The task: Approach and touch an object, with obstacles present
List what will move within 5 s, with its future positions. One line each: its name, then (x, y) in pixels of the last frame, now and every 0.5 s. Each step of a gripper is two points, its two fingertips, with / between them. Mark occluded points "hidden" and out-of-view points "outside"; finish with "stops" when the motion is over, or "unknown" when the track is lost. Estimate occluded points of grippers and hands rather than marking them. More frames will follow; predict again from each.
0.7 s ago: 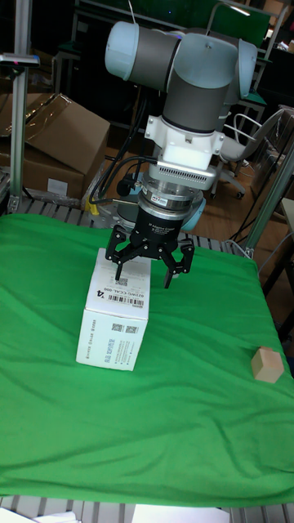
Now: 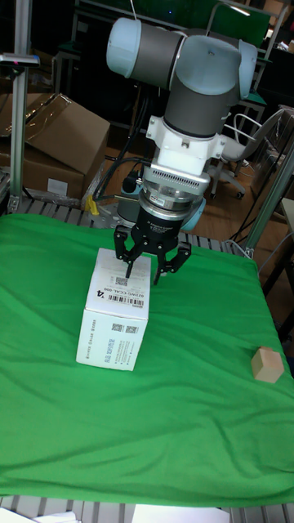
robot gripper: (128, 277)/(155, 284) (135, 275)/(145, 278) (123, 270)/(126, 271) (99, 263)/(103, 264) (76, 256)/(79, 256) (74, 257)/(78, 257) (76, 258)/(79, 258) (78, 258)/(81, 258) (78, 258)/(82, 258) (72, 261)/(76, 262) (42, 271)/(46, 271)

